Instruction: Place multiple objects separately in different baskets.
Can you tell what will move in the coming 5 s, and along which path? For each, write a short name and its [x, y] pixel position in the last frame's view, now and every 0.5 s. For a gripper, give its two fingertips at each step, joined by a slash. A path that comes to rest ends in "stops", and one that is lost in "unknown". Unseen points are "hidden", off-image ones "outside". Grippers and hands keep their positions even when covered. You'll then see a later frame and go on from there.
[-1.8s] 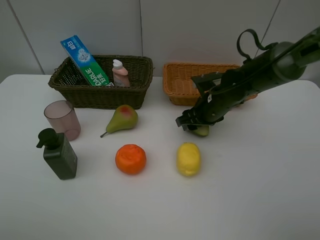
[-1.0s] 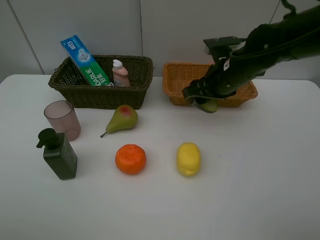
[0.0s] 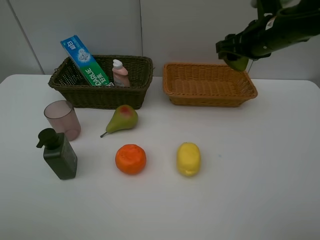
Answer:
avocado half: [237, 62] [235, 71] [233, 76] [230, 77] [230, 79] [227, 79] [226, 80] [229, 85] [230, 86] hidden hidden
black robot gripper: [228, 60]/[245, 61] [226, 69]/[242, 71] [223, 74]/[239, 75] [221, 74]/[237, 76] [221, 76]/[237, 77] [218, 76]/[240, 77] [216, 76]/[243, 77] [216, 76]/[245, 76] [219, 72]/[250, 73] [212, 95]/[247, 97] [189, 115]/[227, 118]

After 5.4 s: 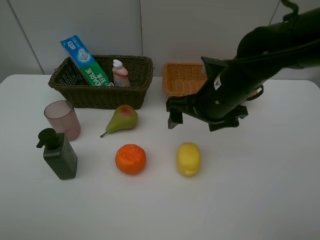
yellow lemon: [189, 159] [189, 159] [189, 159] [189, 159] [189, 159] [189, 159] [189, 159] [194, 159] [194, 158] [194, 154] [198, 135]
black robot gripper: [170, 128]/[210, 131] [171, 132]/[212, 135] [171, 141]/[211, 143] [170, 150]/[209, 151] [170, 157]/[209, 157] [171, 160]/[210, 160] [172, 160]/[209, 159] [180, 160]/[205, 159] [181, 160]/[206, 159] [181, 155]/[206, 154] [184, 135]/[211, 133]

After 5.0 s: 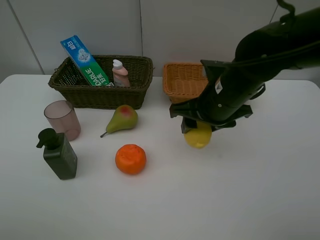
yellow lemon: [198, 133] [195, 96] [213, 60] [225, 62] [221, 80] [219, 80] [211, 80] [203, 80] [201, 84] stops
black robot gripper: [184, 133]/[211, 131] [181, 96]/[209, 94] [201, 56]/[226, 58] [215, 58]/[237, 62] [211, 77]/[232, 80] [210, 77]/[231, 81] [207, 77]/[233, 82] [204, 77]/[237, 82] [204, 79]/[238, 83] [202, 76]/[237, 78] [199, 72]/[236, 71]

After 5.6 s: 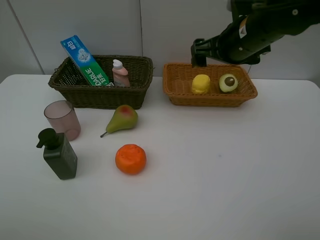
black robot gripper: [195, 67]/[234, 64] [171, 103]/[212, 94] [146, 135]/[186, 120] [128, 154]/[168, 138] [118, 168]/[157, 152] [111, 167]/[153, 155] [110, 166]/[152, 155] [109, 164]/[150, 152] [107, 172]/[150, 157] stops

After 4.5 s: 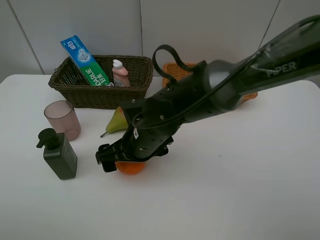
orange: [130, 159] [130, 159] [128, 160] [121, 160] [123, 161] [123, 161] [123, 161] [123, 149] [140, 114] [181, 76] [217, 52]
black robot gripper: [106, 172]/[150, 157] [107, 171]/[149, 158] [109, 170]/[144, 158] [108, 167]/[138, 158] [109, 169]/[139, 160] [109, 168]/[140, 159] [109, 168]/[140, 158] [108, 156]/[140, 147] [126, 120]/[157, 112] [169, 76]/[196, 74] [205, 51]/[231, 54]

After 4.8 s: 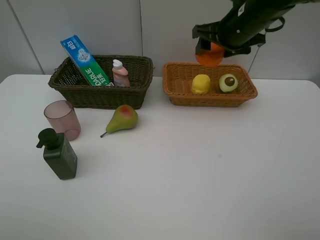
avocado half: [229, 83] [229, 83] [229, 83] [229, 83] [231, 81] [232, 80] [231, 78] [227, 76] stops
orange: [210, 54] [231, 50] [225, 71] [224, 79] [223, 82] [222, 85] stops
black robot gripper: [198, 53]/[225, 56] [218, 49]/[245, 53] [214, 70]/[238, 73] [213, 75]/[238, 78] [212, 73]/[240, 77] [212, 71]/[241, 75] [211, 71]/[242, 76] [212, 71]/[242, 76] [216, 70]/[249, 75] [230, 70]/[267, 72] [245, 84]/[288, 84]

